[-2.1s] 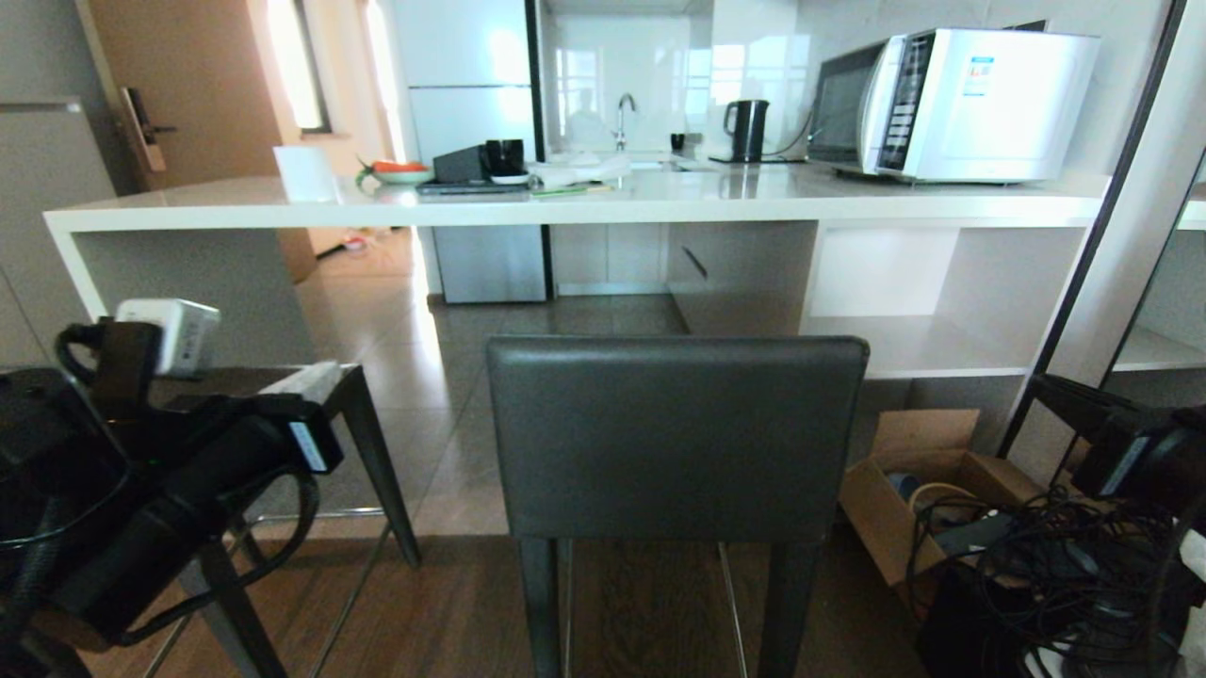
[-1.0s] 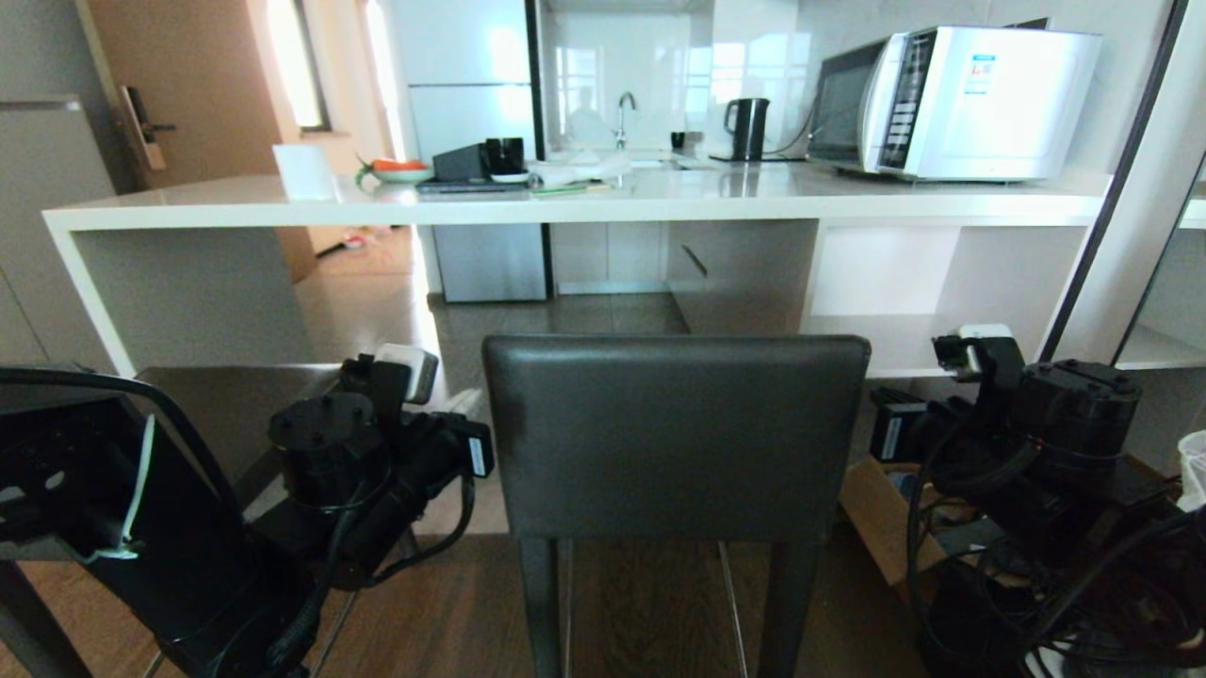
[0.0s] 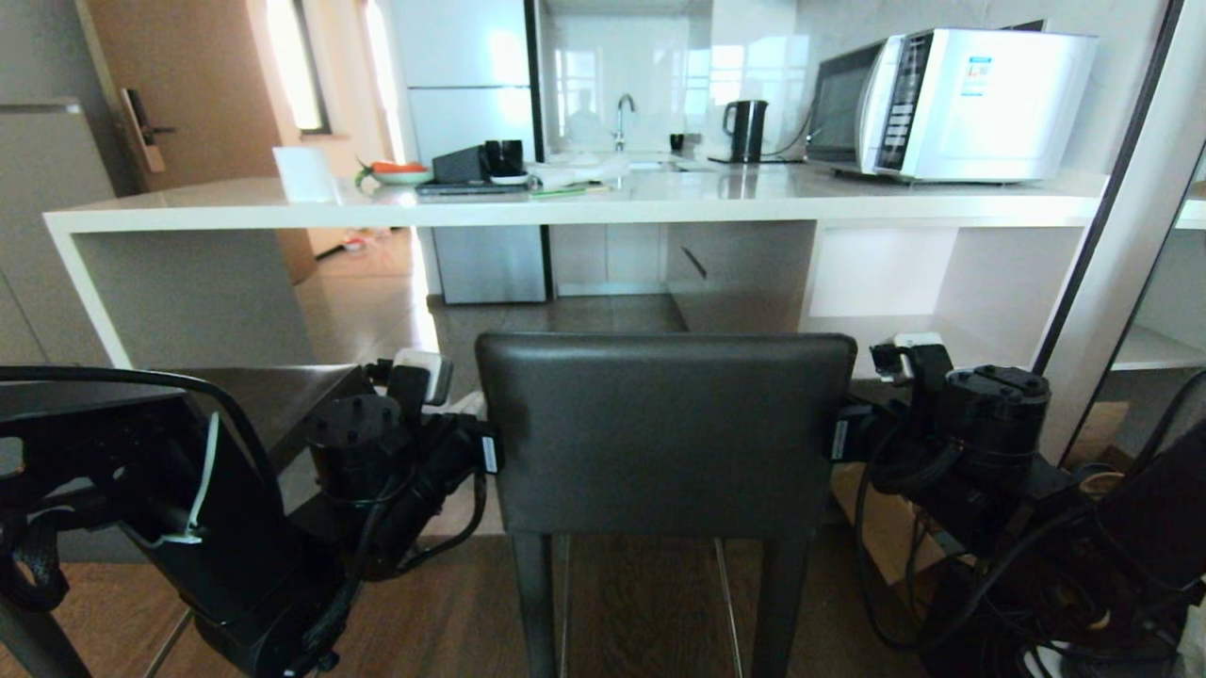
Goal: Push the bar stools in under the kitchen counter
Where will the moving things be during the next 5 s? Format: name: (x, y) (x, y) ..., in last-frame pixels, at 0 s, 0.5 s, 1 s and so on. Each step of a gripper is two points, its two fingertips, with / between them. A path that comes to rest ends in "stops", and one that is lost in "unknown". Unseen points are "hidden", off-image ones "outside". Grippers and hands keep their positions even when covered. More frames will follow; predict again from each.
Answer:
dark grey bar stool: (661, 475) (652, 470) (651, 461) (653, 449) (624, 441) (618, 435) (626, 430) stops
dark grey bar stool: (160, 493) (160, 493) (160, 493) (160, 493) (160, 493) (160, 493) (160, 493) (156, 498) (149, 506) (135, 522) (111, 547)
robot's left gripper: (498, 391)/(501, 392) (500, 398)/(503, 398) (507, 393)/(510, 393) (516, 363)/(518, 364) (485, 369)/(488, 369) (486, 359)/(488, 359) (505, 350)/(507, 351) stops
robot's right gripper: (819, 391)/(822, 390) (796, 376)/(798, 375) (793, 379)/(795, 379) (796, 378)/(798, 378) (748, 352)/(751, 352) (750, 362)/(752, 361) (763, 364)/(765, 364) (752, 361)/(754, 360) stops

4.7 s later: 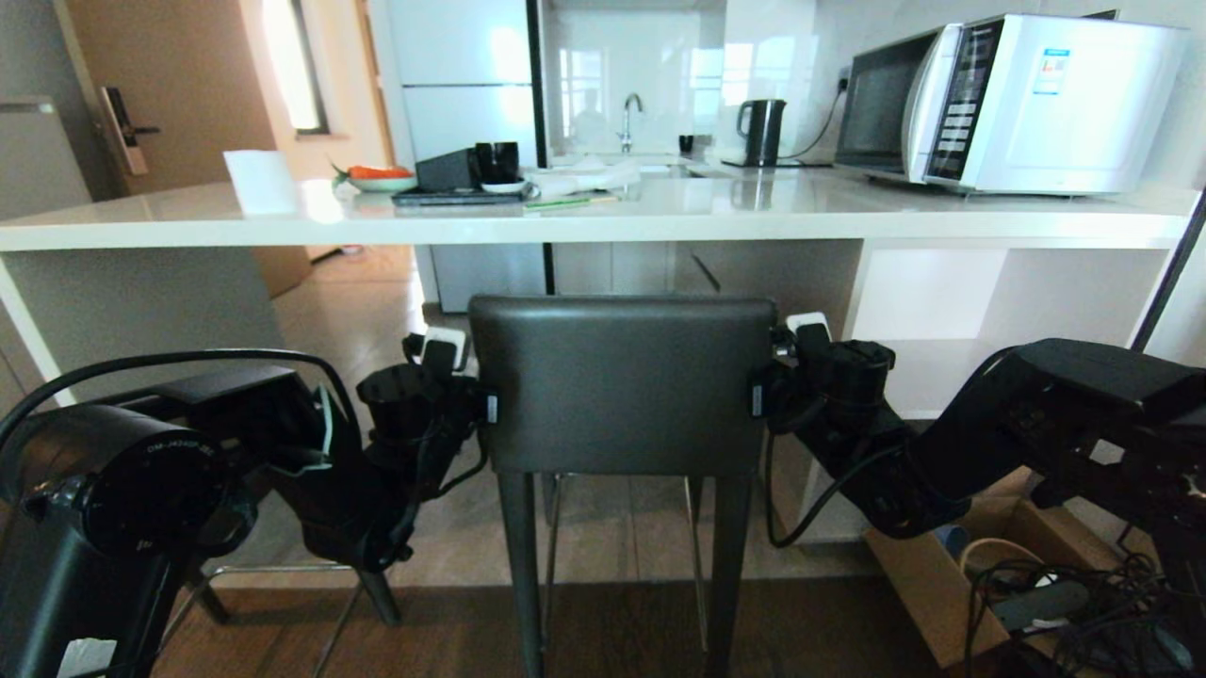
dark grey bar stool: (622, 428) (626, 426) (627, 426) (635, 427) (654, 426) (659, 426) (651, 426) stops
dark grey bar stool: (124, 533) (100, 559) (80, 589) (72, 601) stops
robot's left gripper: (497, 358)/(499, 358) (502, 357)/(504, 358) (502, 357)/(505, 358) (506, 357)/(508, 357) (544, 360)/(546, 360) (528, 359)/(530, 360) (511, 364)/(513, 364) (486, 384)/(488, 384) (431, 364)/(434, 364) (408, 336)/(411, 336) (263, 251)/(267, 251)
robot's right gripper: (750, 360)/(753, 360) (752, 357)/(754, 357) (755, 357)/(757, 357) (759, 360)/(762, 359) (791, 356)/(794, 356) (782, 359)/(785, 359) (780, 364)/(783, 364) (822, 364)/(825, 364) (866, 362)/(869, 362) (910, 371)/(914, 371) (1047, 308)/(1051, 307)

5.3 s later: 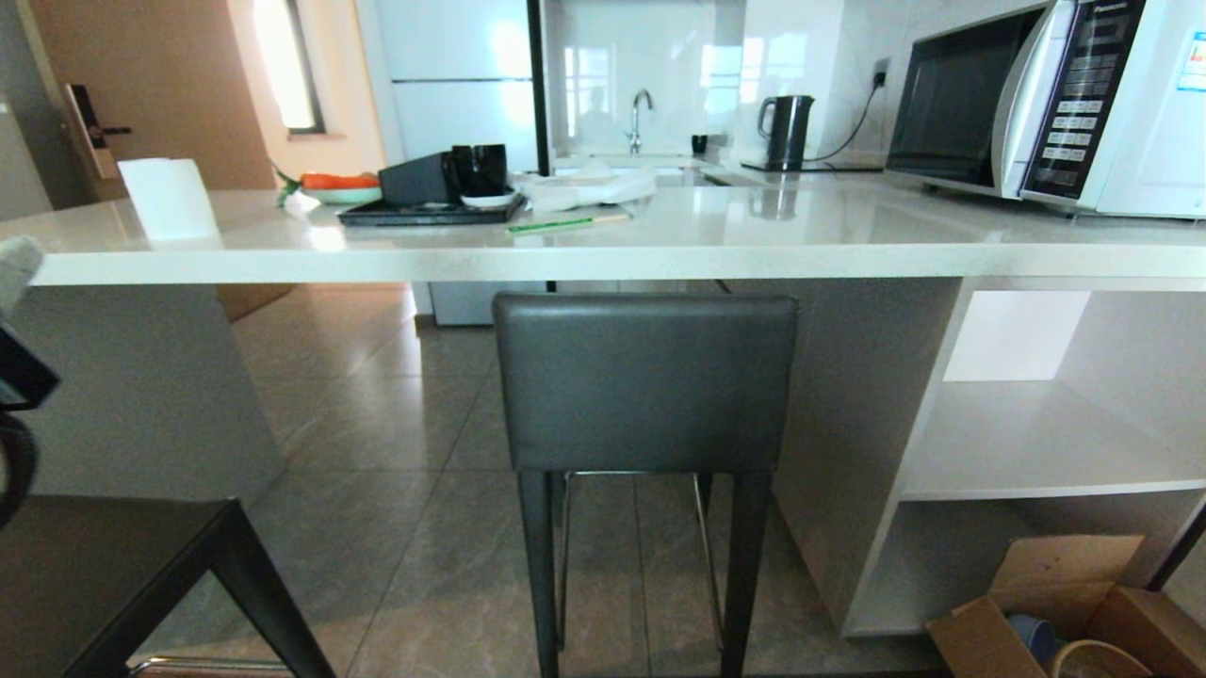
dark grey bar stool: (643, 426) (643, 426) (643, 426) (643, 426) (642, 424) (639, 410) (632, 379) (626, 358) (631, 356) (676, 356) (722, 356)
dark grey bar stool: (72, 601) (72, 601) (72, 601) (72, 601) (73, 599) (88, 583) (114, 553) (138, 533) (145, 529) (179, 533) (213, 537)
robot's left gripper: (28, 228)/(34, 228) outside outside outside stops

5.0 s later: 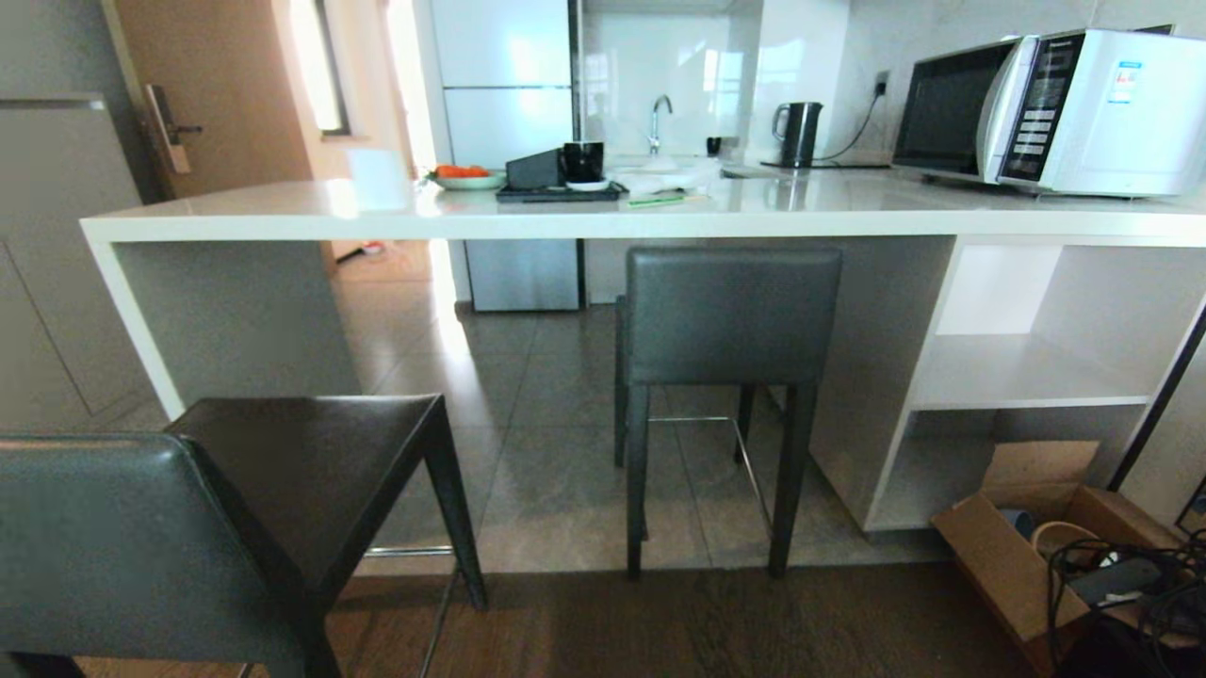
dark grey bar stool: (722, 356) (757, 353) (771, 348) (755, 335) (766, 331) (805, 331) (845, 331) (884, 331) (910, 331) stops
dark grey bar stool: (213, 537) (244, 535) (260, 529) (283, 498) (314, 492) (382, 493) (459, 496) (551, 496) (611, 493) (627, 490) (627, 490)
robot's left gripper: outside outside outside outside outside outside outside outside outside outside (141, 424)/(145, 425)

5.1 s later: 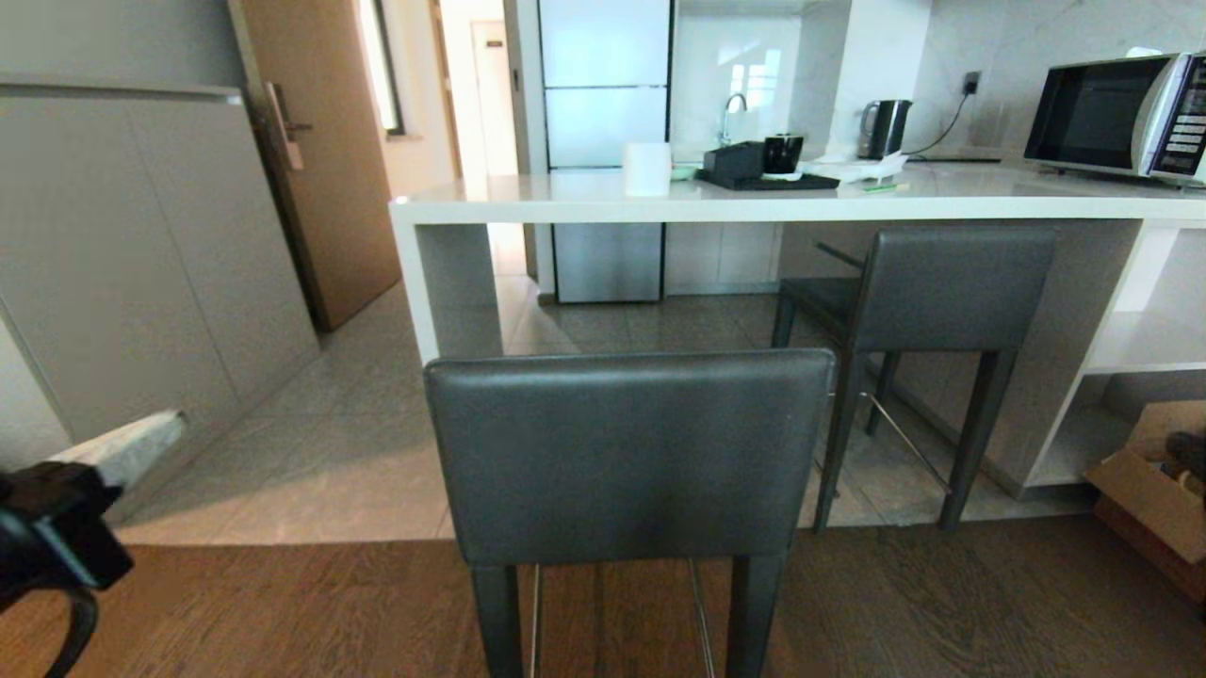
dark grey bar stool: (627, 490) (627, 490) (627, 490) (627, 490) (627, 489) (624, 486) (616, 482) (599, 475) (604, 466) (615, 457) (618, 450)
robot's left gripper: (179, 408)/(183, 409) (334, 406)/(337, 407) (381, 430)/(384, 430) (415, 436)/(418, 437) (423, 422)/(426, 422) (437, 400)/(439, 400) (450, 395)/(453, 395) (448, 398)/(450, 398) (455, 406)/(458, 406) (473, 388)/(475, 389) (483, 383)/(486, 383)
robot's right gripper: (1178, 430)/(1182, 430) (960, 364)/(964, 364) (885, 373)/(888, 373) (838, 387)/(841, 387) (822, 396)/(825, 396) (806, 391)/(809, 390) (787, 388)/(790, 388) (759, 360)/(761, 360) (773, 351)/(775, 351) (778, 368)/(780, 368) (774, 371)/(777, 371)

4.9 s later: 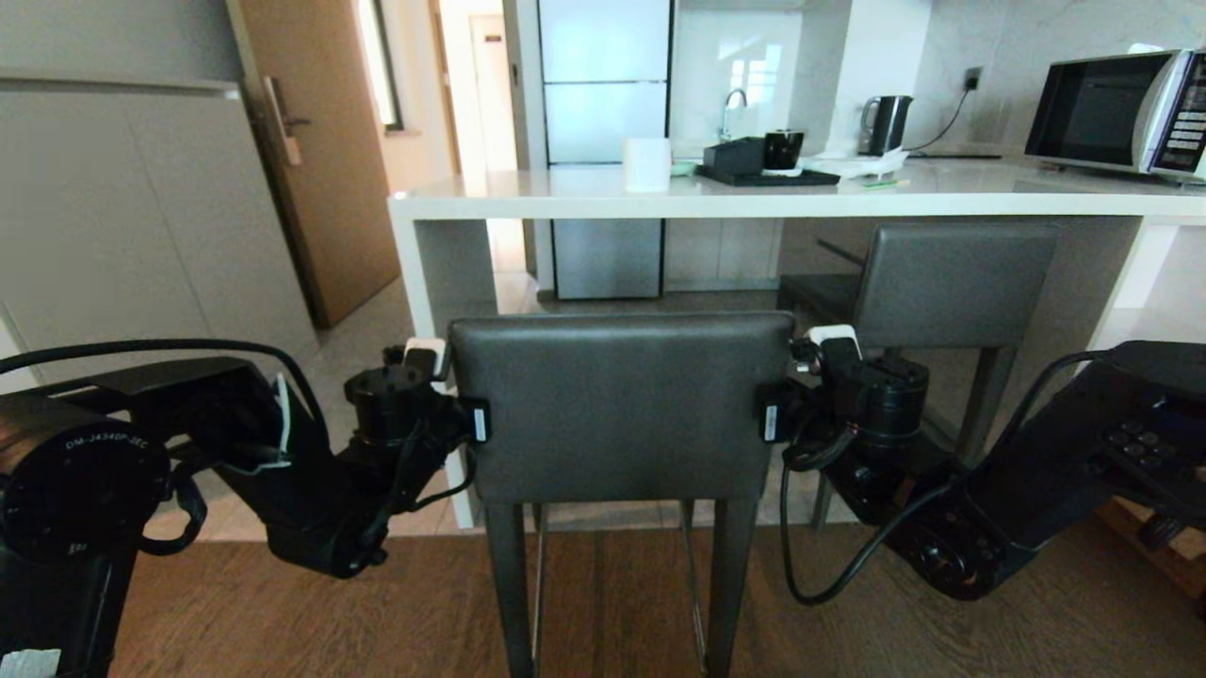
dark grey bar stool: (918, 330) (918, 330) (918, 330) (918, 330) (918, 330) (918, 330) (918, 330) (920, 331) (924, 333) (948, 345) (974, 360)
robot's left gripper: (484, 381)/(486, 381) (464, 383)/(466, 383) (466, 379)/(468, 379) (478, 369)/(480, 369) (442, 389)/(444, 389) (460, 378)/(462, 378) (480, 362)/(483, 362) (485, 351)/(487, 351) stops
robot's right gripper: (774, 374)/(777, 374) (756, 349)/(759, 349) stops

